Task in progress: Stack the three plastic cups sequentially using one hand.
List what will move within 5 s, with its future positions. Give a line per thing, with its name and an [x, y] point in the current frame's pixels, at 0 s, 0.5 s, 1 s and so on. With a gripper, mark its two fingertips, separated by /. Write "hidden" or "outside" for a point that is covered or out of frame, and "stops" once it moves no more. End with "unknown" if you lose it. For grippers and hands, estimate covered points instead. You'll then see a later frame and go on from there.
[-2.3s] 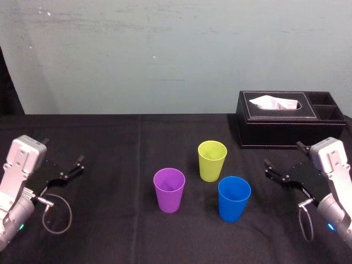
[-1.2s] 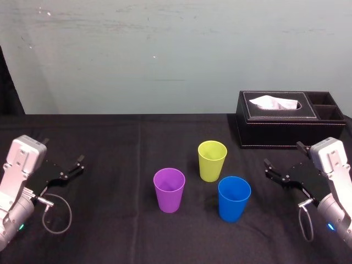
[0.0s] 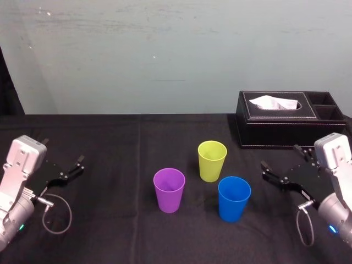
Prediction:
robot's right gripper: [264, 162]/[294, 148] [260, 199]/[289, 184] [246, 210]/[275, 195] [227, 215]/[256, 199] [223, 210]/[251, 195] [218, 205]/[246, 191] [217, 202]/[245, 188] [215, 201]/[243, 188] [214, 201]/[242, 188] [215, 201]/[240, 189] [217, 199]/[238, 190]

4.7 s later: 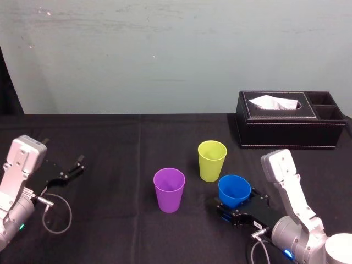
blue plastic cup: [233, 197] [233, 197] [236, 185] [228, 165] [221, 145] [213, 125] [212, 130] [212, 134] [213, 135] [212, 156] [212, 156]
robot's right gripper: [217, 200]/[238, 190] [217, 199]/[238, 190] [220, 186]/[240, 176] [209, 158]/[229, 147] [197, 134]/[217, 124] [197, 127]/[217, 119] [198, 132]/[218, 124] [198, 135]/[218, 127] [198, 137]/[219, 128] [195, 139]/[222, 127] [195, 136]/[223, 124]

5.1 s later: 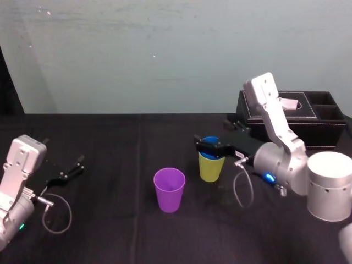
robot's right gripper: [196, 137]/[223, 124] [193, 183]/[219, 165] [181, 213]/[206, 191] [169, 216]/[194, 195] [165, 214]/[191, 195] [160, 210]/[186, 191] [157, 206]/[183, 188] [155, 204]/[182, 187] [153, 203]/[180, 186] [152, 200]/[179, 184] [153, 199]/[178, 184]

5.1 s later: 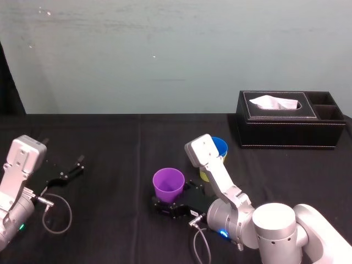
purple plastic cup: [168, 189] [173, 179] [178, 169] [190, 139] [200, 132] [209, 130] [215, 131] [214, 134] [213, 145] [212, 152] [212, 152]
robot's right gripper: [154, 199]/[176, 184] [156, 198]/[175, 186] [167, 176]/[186, 164] [177, 144]/[197, 134] [190, 134]/[211, 126] [200, 132]/[220, 124] [203, 135]/[224, 128] [202, 138]/[222, 130] [198, 139]/[226, 129] [198, 139]/[226, 128] [205, 136]/[235, 125]

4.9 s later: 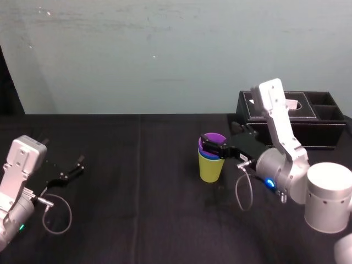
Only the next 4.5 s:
robot's right gripper: [203, 136]/[232, 125] [217, 139]/[249, 129] [234, 141]/[267, 134] stops

